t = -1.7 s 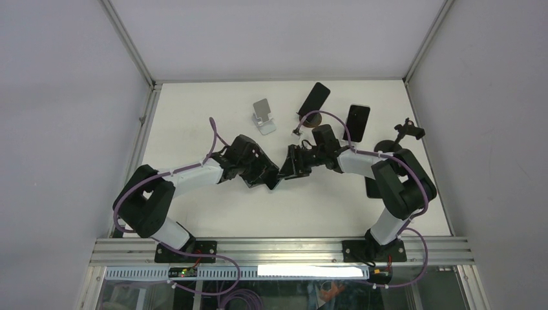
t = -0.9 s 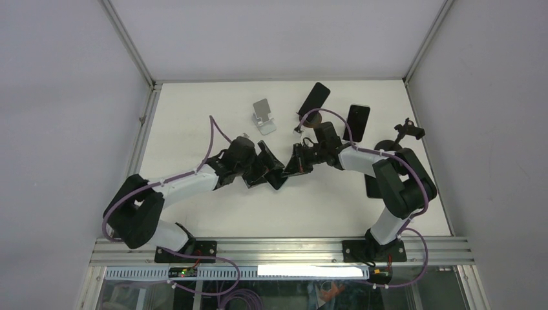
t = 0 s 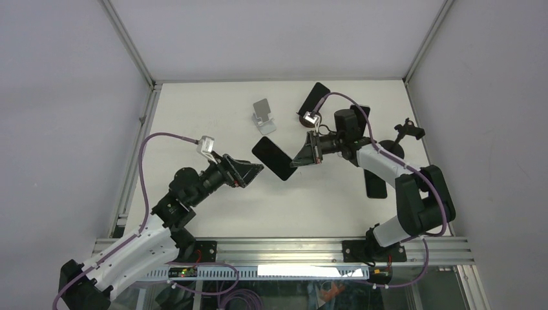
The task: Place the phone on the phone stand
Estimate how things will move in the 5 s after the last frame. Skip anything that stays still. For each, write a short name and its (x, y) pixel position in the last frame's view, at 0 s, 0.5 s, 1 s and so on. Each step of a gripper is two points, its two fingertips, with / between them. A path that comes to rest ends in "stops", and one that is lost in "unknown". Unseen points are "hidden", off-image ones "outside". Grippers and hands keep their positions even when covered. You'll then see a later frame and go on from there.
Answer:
black smartphone: (275, 158) (276, 160) (277, 165) (275, 166) (255, 147) (252, 114) (257, 106) (258, 101) (260, 100) (261, 104) (260, 105)
robot's left gripper: (250, 162)/(263, 165) (253, 155)/(260, 155) (258, 155)/(262, 156) (262, 155)/(262, 155) (241, 137)/(242, 137) (246, 98)/(247, 99) (251, 91)/(251, 91) (256, 85)/(256, 86) (258, 88)/(259, 88) (260, 92)/(261, 93) (255, 90)/(262, 94)
robot's right gripper: (290, 164)/(290, 164) (292, 166)/(292, 166) (292, 171)/(292, 171) (293, 173)/(293, 172) (299, 167)/(300, 158) (306, 170)/(309, 159) stops

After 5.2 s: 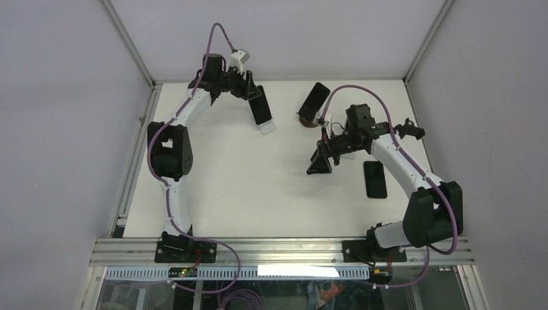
robot's left gripper: (253, 89)/(262, 93) (243, 78)/(260, 84) (226, 82)/(246, 87) (218, 130)/(237, 134) stops
robot's right gripper: (307, 172)/(310, 161) (307, 172)/(311, 161) (316, 171)/(321, 159) (342, 161)/(352, 146) (363, 134)/(384, 127) (390, 124)/(404, 126) (399, 128)/(408, 130) (403, 127)/(413, 129) (407, 126)/(416, 128) (406, 130)/(411, 131) (407, 131)/(408, 131)

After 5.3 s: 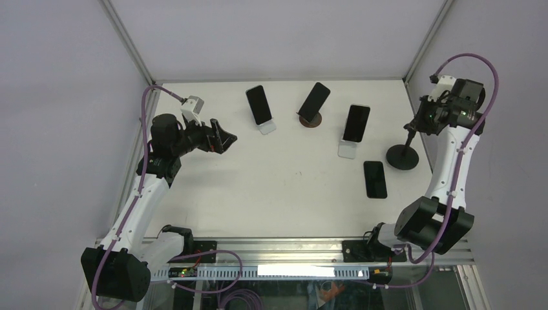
black clamp stand with round base: (408, 146) (394, 141) (346, 161) (320, 161) (309, 163) stops
robot's left gripper: (217, 131)/(236, 136) (217, 133)/(236, 138) (217, 133)/(236, 138) (218, 134)/(237, 140) (218, 135)/(237, 140) (221, 136)/(239, 142) (224, 137)/(241, 143) (227, 137)/(243, 143) (265, 160)/(274, 177) (293, 162)/(305, 183) (304, 155)/(315, 168)
robot's right gripper: (413, 125)/(414, 125) (401, 123)/(402, 123) (355, 145)/(356, 145) (318, 142)/(318, 142) (311, 158)/(316, 149) (337, 163)/(345, 151) (344, 165)/(356, 156) (344, 169)/(358, 161) (347, 170)/(360, 162) stops

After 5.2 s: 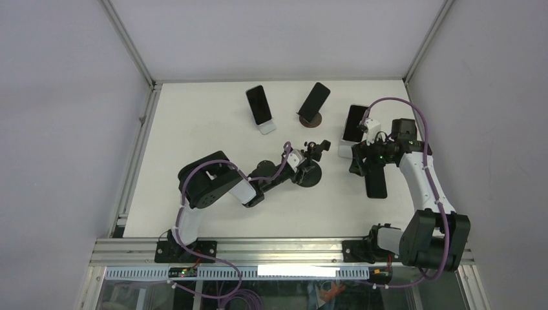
black clamp stand with round base: (309, 164) (299, 156) stops
black smartphone: (375, 179) (375, 179) (375, 179) (375, 179) (375, 179) (375, 179) (374, 179) (369, 179) (362, 180) (353, 179) (343, 176)
robot's left gripper: (307, 156)/(315, 166) (294, 152)/(297, 156) (283, 145)/(285, 150) (259, 119)/(274, 133) (236, 149)/(254, 164) (233, 153)/(251, 168) (233, 153)/(251, 168) (233, 153)/(251, 168) (258, 174)/(272, 184) (298, 196)/(312, 206) (325, 185)/(338, 190)
robot's right gripper: (350, 169)/(365, 161) (351, 169)/(366, 161) (351, 169)/(366, 161) (361, 172)/(382, 165) (367, 177)/(390, 174) (364, 176)/(387, 173) (362, 177)/(382, 174) (363, 176)/(380, 174) (355, 177)/(371, 175) (344, 174)/(358, 173) (335, 172)/(348, 170)

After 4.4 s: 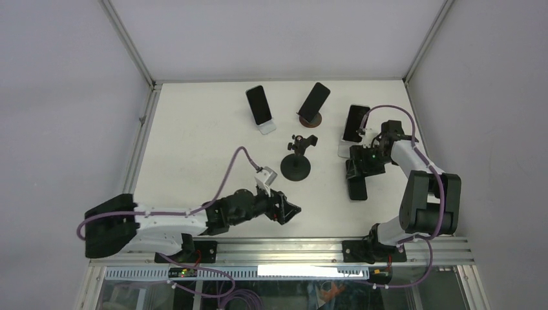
black smartphone: (356, 180) (346, 177) (341, 174) (341, 171) (337, 174) (324, 188) (315, 191) (317, 190) (316, 187) (324, 183) (327, 178)
robot's left gripper: (286, 196)/(300, 206) (319, 188)/(333, 194) (336, 178)/(343, 180) (337, 178)/(340, 178) (333, 180)/(334, 181) (319, 194)/(320, 194) (307, 195)/(308, 196) (309, 195)/(309, 196) (304, 185)/(308, 194) (295, 155)/(308, 170) (294, 144)/(315, 152)
robot's right gripper: (347, 176)/(362, 175) (337, 172)/(350, 170) (333, 170)/(346, 168) (334, 167)/(346, 165) (331, 170)/(343, 167) (329, 176)/(340, 168) (330, 192)/(330, 169) (324, 187)/(319, 173) (322, 181)/(321, 179) (330, 179)/(330, 177) (334, 171)/(334, 170)

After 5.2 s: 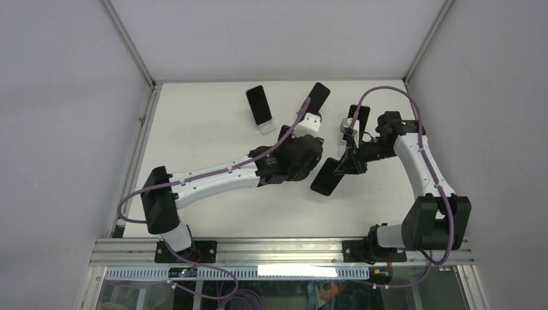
black clamp stand with round base: (297, 158) (295, 158) (284, 157) (284, 157) (284, 157) (284, 157) (283, 156) (283, 156) (291, 165) (299, 175) (301, 180)
black smartphone: (328, 176) (329, 176) (329, 176) (329, 176) (329, 176) (329, 176) (329, 176) (325, 178) (304, 178) (287, 173) (288, 168)
robot's left gripper: (290, 146)/(310, 153) (292, 148)/(299, 152) (275, 141)/(284, 148) (259, 142)/(282, 157) (272, 147)/(292, 154) (274, 146)/(281, 149) (273, 141)/(278, 143) (274, 142)/(275, 142) (278, 148)/(279, 148) (287, 154)/(288, 155) (287, 156)/(288, 157)
robot's right gripper: (334, 171)/(334, 170) (336, 170)/(336, 169) (335, 171)/(336, 170) (335, 171)/(335, 170) (335, 171)/(335, 170) (335, 171)/(335, 170) (335, 171)/(335, 170) (335, 171)/(335, 170) (312, 166)/(312, 164) (288, 169)/(287, 167) (291, 163)/(290, 161)

